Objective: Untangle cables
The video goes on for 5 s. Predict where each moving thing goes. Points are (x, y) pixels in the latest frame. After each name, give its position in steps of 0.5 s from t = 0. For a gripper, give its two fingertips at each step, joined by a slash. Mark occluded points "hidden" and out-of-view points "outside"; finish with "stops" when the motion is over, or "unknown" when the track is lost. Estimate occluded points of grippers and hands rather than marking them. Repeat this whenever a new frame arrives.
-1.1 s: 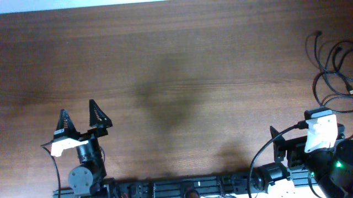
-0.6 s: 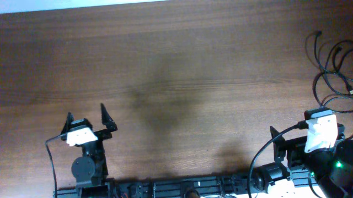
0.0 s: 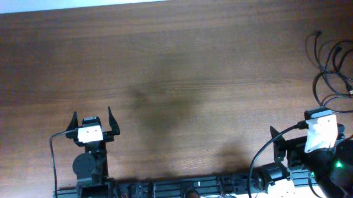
right gripper: (271, 127)/(323, 112) (271, 127)/(323, 112) (283, 123)/(330, 117) (259, 90)/(297, 89) (265, 86)/(297, 90) (253, 92)/(286, 91) (247, 96)/(280, 92) stops

